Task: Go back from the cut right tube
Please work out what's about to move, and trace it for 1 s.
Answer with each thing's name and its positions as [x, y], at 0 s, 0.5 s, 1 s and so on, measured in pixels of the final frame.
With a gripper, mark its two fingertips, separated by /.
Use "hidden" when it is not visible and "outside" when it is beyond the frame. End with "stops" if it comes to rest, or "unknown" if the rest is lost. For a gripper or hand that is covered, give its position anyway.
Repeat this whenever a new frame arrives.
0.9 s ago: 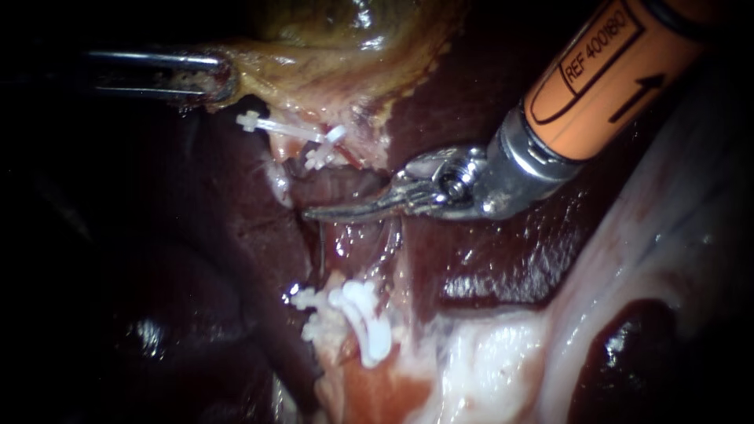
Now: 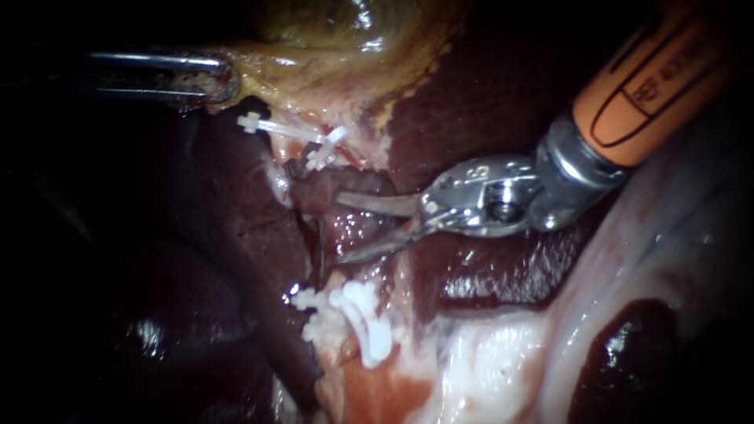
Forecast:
yellow-green gallbladder: [346, 57] [349, 60] [359, 77]
left gripper: [234, 69]/[232, 95] [238, 73]/[236, 99] [276, 99]/[273, 125]
right gripper: [336, 197]/[337, 260] [467, 201]/[470, 269] [484, 201]/[487, 270]

